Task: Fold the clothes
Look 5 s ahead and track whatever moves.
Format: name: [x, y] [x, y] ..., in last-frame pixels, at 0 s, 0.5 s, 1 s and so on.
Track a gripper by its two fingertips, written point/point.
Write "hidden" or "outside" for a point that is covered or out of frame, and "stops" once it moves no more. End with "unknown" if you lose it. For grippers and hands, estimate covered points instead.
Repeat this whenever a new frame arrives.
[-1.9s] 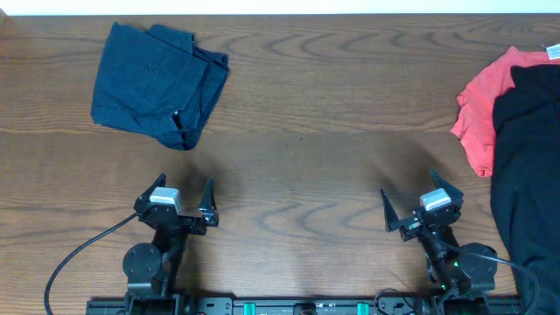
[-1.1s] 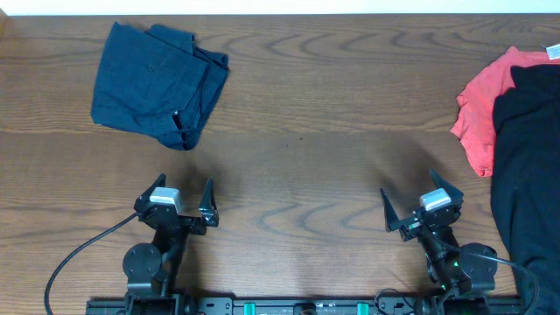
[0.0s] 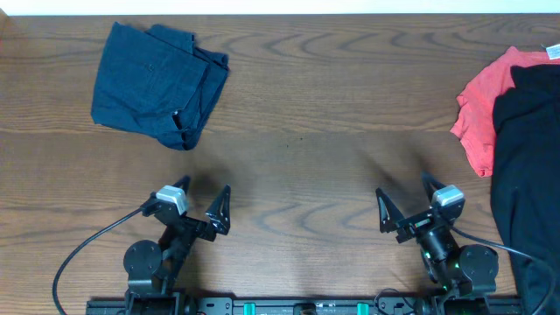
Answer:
black polo shirt: [530, 179] [530, 179] [530, 179] [530, 179] [530, 179] [532, 181] [505, 169] [452, 145] [419, 144] stops
robot's left gripper: [193, 179]/[229, 191] [178, 177]/[218, 183] [164, 141]/[207, 136] [168, 133]/[210, 128] [168, 134]/[211, 130] [168, 135]/[211, 130] [168, 135]/[211, 130] [166, 141]/[209, 137] [183, 149]/[224, 146] [274, 162]/[297, 167] [310, 169]/[331, 179]
robot's right gripper: [379, 189]/[418, 174] [390, 185]/[432, 170] [385, 138]/[428, 140] [471, 64]/[511, 84] [497, 101]/[524, 125] [510, 119]/[511, 120] outside [384, 53]/[386, 53] [357, 64]/[386, 61] [420, 79]/[450, 85] [424, 82]/[455, 89]

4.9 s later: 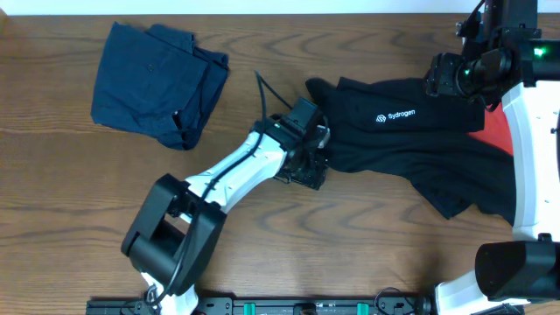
black polo shirt: [416, 143] [416, 143] [408, 145] [376, 153] [359, 157] [356, 158] [351, 159] [348, 159] [348, 159] [348, 156] [347, 153]
robot's left gripper: [306, 172]/[327, 181] [314, 163]/[334, 174] [306, 171]/[306, 172] [237, 148]/[238, 149] [232, 154]/[233, 154] [228, 162]/[229, 162] [220, 176]/[221, 176] [221, 173]/[222, 174] [223, 171]/[224, 171] stops
robot's right gripper: [424, 82]/[455, 89] [424, 84]/[455, 90] [427, 87]/[458, 94] [431, 111]/[462, 122] [422, 142]/[436, 149] [421, 129]/[421, 129] [382, 75]/[382, 75] [423, 92]/[433, 98] [415, 148]/[439, 161] [389, 164]/[389, 164] [409, 110]/[410, 111]

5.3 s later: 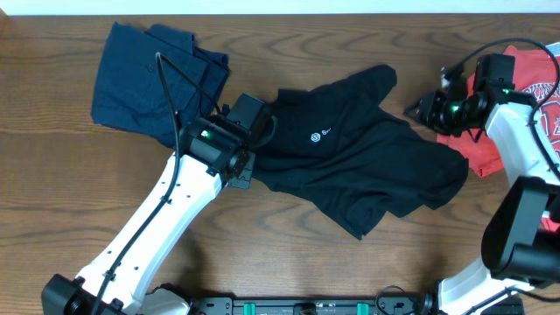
black polo shirt: [347, 151] [342, 152] [339, 153] [335, 153] [331, 153] [331, 153] [331, 153] [331, 153] [332, 153] [334, 151] [331, 147]
robot's left gripper: [224, 168]/[227, 168] [224, 165]/[229, 166] [223, 165]/[229, 166] [223, 166]/[229, 168] [233, 167]/[244, 169] [246, 219]/[262, 221] [248, 230]/[264, 234] [259, 218]/[267, 221] [272, 217]/[273, 217] [267, 212]/[268, 212] [240, 199]/[241, 199]
robot's right gripper: [403, 114]/[416, 121] [350, 200]/[367, 202] [344, 239]/[347, 240] [393, 186]/[393, 186] [403, 171]/[403, 171] [400, 170]/[400, 170] [400, 169]/[400, 169] [400, 169]/[400, 169] [400, 168]/[400, 168] [408, 168]/[408, 168] [397, 160]/[397, 160]

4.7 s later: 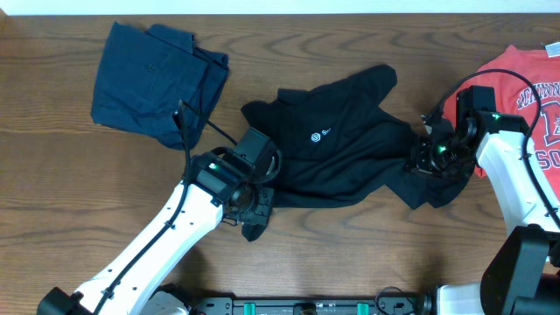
black polo shirt: [334, 151] [330, 147] [326, 149] [326, 150] [326, 152] [319, 152] [311, 153] [302, 153] [308, 144] [314, 135] [318, 136]
robot's left gripper: [259, 210]/[260, 210] [225, 201]/[226, 201] [201, 193]/[203, 193] [206, 189]/[207, 189] [206, 189]/[207, 189] [206, 189]/[207, 189] [203, 186]/[204, 186] [154, 144]/[156, 144] [87, 150]/[89, 150] [184, 92]/[185, 92] [166, 118]/[168, 119]
robot's right gripper: [405, 167]/[405, 167] [397, 171]/[397, 171] [408, 155]/[411, 156] [396, 160]/[410, 163] [382, 176]/[394, 178] [380, 182]/[380, 182] [428, 138]/[428, 138] [506, 104]/[506, 104] [558, 126]/[558, 126] [550, 75]/[550, 75] outside

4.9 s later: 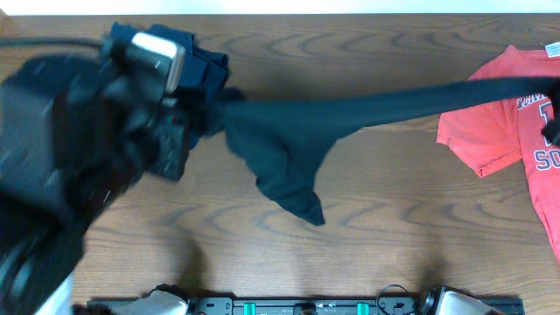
black polo shirt: [319, 127] [317, 172] [350, 133] [353, 124] [347, 122] [345, 121] [345, 121] [345, 121] [345, 121] [345, 121] [338, 126]
robot's left gripper: [173, 110]/[174, 110] [132, 126]/[134, 127] [236, 32]/[238, 32] [196, 10]/[242, 30] [175, 70]/[229, 86] [192, 76]/[243, 89] [193, 76]/[244, 89] [176, 87]/[230, 97] [243, 185]/[280, 188] [257, 207]/[285, 205] [254, 205]/[255, 205]
robot's right gripper: outside outside [514, 42]/[514, 42] [456, 40]/[490, 59] [485, 108]/[489, 110] [468, 143]/[468, 143] [519, 179]/[521, 181] [518, 119]/[530, 133] [466, 150]/[480, 162] [462, 155]/[476, 167] [462, 154]/[475, 167]

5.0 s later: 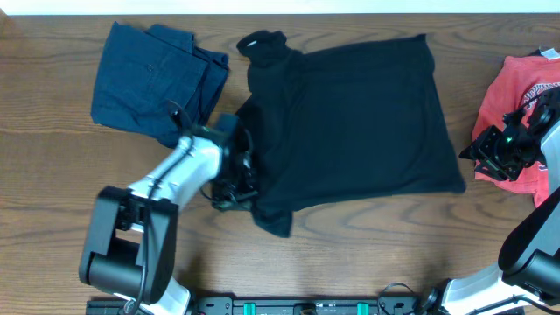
black polo shirt: [338, 126] [333, 129] [331, 130] [331, 130] [329, 135] [327, 133] [327, 124] [332, 120] stops
robot's left gripper: [254, 205]/[255, 205] [215, 176]/[227, 175] [205, 196]/[231, 194] [226, 200]/[236, 199] [228, 213]/[229, 213] [223, 206]/[224, 206] [210, 147]/[218, 147] [208, 162]/[233, 162] [231, 160]/[254, 161] [242, 152]/[248, 152] [243, 169]/[244, 169]
robot's right gripper: [462, 154]/[475, 167] [462, 156]/[476, 168] [453, 174]/[469, 188] [439, 202]/[453, 216] [429, 207]/[436, 215] [443, 208]/[443, 208] [462, 169]/[462, 169] [457, 160]/[457, 160] stops

